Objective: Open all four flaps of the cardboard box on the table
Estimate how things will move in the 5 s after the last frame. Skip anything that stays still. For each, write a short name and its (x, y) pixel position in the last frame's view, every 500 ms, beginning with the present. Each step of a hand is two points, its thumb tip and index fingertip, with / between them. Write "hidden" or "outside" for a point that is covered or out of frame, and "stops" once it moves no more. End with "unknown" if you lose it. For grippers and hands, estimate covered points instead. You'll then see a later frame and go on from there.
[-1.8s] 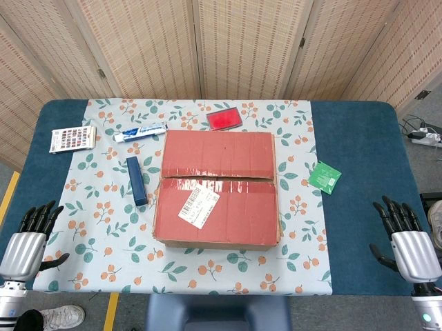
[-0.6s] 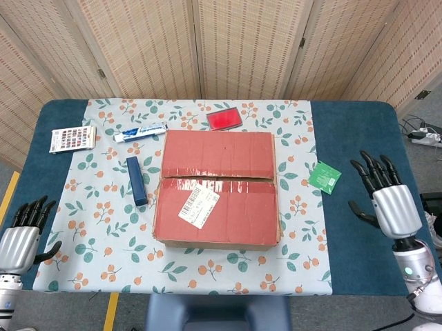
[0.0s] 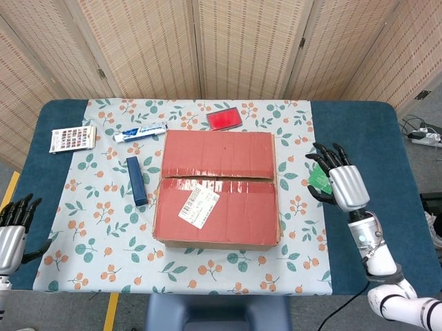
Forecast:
red cardboard box: (218, 190) (218, 190) (218, 190) (218, 190) (218, 187) (218, 178) (218, 183) (218, 187) stops
left robot hand: (50, 239)/(40, 199) (41, 239)/(28, 197) (40, 239)/(28, 197) (41, 239)/(29, 198) (40, 240)/(28, 198) (35, 238)/(20, 197) (30, 235)/(14, 194) (40, 236)/(27, 195) (50, 237)/(40, 196) stops
right robot hand: (309, 186)/(307, 156) (284, 179)/(281, 153) (274, 181)/(267, 155) (272, 164)/(268, 134) (271, 143)/(270, 112) (269, 112)/(272, 84) (266, 109)/(269, 80) (269, 149)/(270, 114) (272, 181)/(273, 139) (273, 188)/(272, 146) (277, 188)/(269, 151)

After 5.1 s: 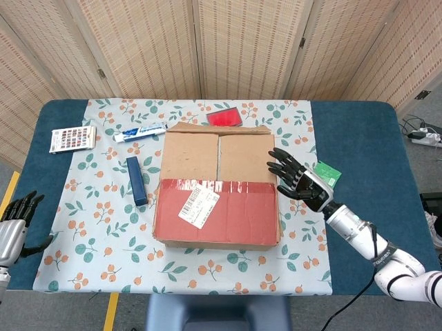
red cardboard box: (218, 188) (218, 188) (218, 188) (217, 189) (215, 191) (214, 192) (214, 192) (212, 206) (214, 209) stops
left robot hand: (52, 236)/(43, 195) (52, 233)/(43, 194) (55, 234)/(47, 195) (57, 235)/(49, 195) (59, 235)/(53, 196) (60, 235)/(55, 196) stops
right robot hand: (278, 187)/(269, 152) (278, 192)/(264, 160) (274, 195)/(258, 163) (275, 200)/(255, 164) (276, 217)/(251, 173) (277, 237)/(249, 188) (274, 258)/(244, 202) (271, 284)/(240, 224) (272, 286)/(243, 225) (274, 257)/(260, 197) (258, 219)/(253, 196)

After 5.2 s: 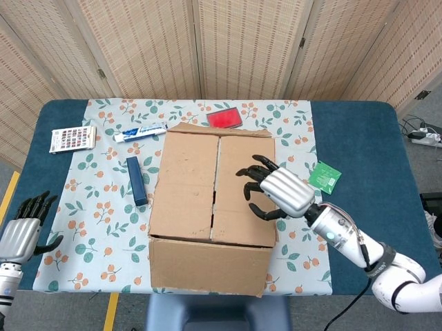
red cardboard box: (214, 210) (214, 210) (214, 210) (214, 210) (214, 210) (217, 210) (222, 210) (225, 210) (225, 210) (233, 207) (237, 206)
left robot hand: (62, 236)/(57, 196) (59, 234)/(52, 194) (57, 234)/(49, 194) (57, 234)/(48, 194) (56, 234)/(48, 193) (57, 233)/(50, 193) (59, 233)/(52, 193) (63, 234)/(58, 194) (69, 235)/(65, 195) (74, 237)/(72, 197) (77, 237)/(76, 198)
right robot hand: (250, 204)/(247, 199) (230, 205)/(232, 199) (214, 209)/(213, 200) (207, 210)/(207, 201) (208, 210)/(207, 201) (217, 209)/(216, 199) (230, 206)/(229, 196) (251, 198)/(251, 191) (278, 194)/(276, 189) (307, 206)/(305, 197) (335, 219)/(333, 206)

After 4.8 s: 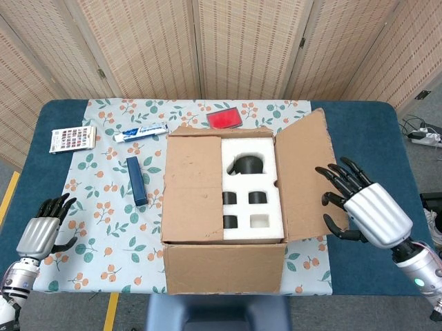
red cardboard box: (241, 204) (232, 209) stops
left robot hand: (76, 237)/(75, 198) (77, 237)/(77, 198) (75, 228)/(74, 186) (100, 207)/(108, 190) (151, 205)/(160, 190) (168, 195)/(185, 186) (187, 198)/(198, 199) (211, 194)/(224, 195) (217, 196)/(230, 193) (219, 196)/(230, 192) (212, 194)/(222, 190)
right robot hand: (325, 215)/(325, 204) (350, 225)/(345, 208) (358, 231)/(362, 190) (360, 236)/(365, 195) (368, 238)/(374, 196) (374, 239)/(381, 196) (371, 234)/(377, 192) (385, 235)/(394, 191) (391, 237)/(401, 192) (394, 237)/(404, 192) (390, 236)/(399, 191)

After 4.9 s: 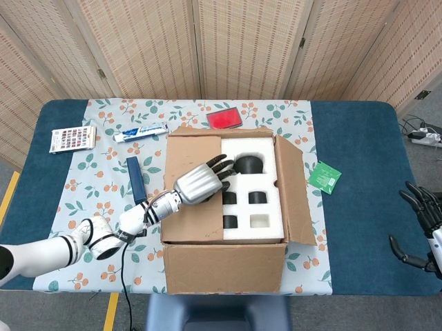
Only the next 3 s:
red cardboard box: (233, 209) (230, 208) (229, 207) (229, 207) (224, 206) (209, 203) (220, 206)
left robot hand: (213, 194)/(224, 191) (207, 191)/(217, 186) (194, 179)/(205, 172) (173, 160)/(182, 154) (148, 146)/(154, 140) (110, 139)/(116, 130) (87, 141)/(102, 115)
right robot hand: (390, 236)/(400, 191) (387, 235)/(395, 191) (381, 234)/(388, 189) (377, 233)/(383, 189) (376, 232)/(382, 189) (375, 232)/(381, 190) (379, 227)/(387, 185)

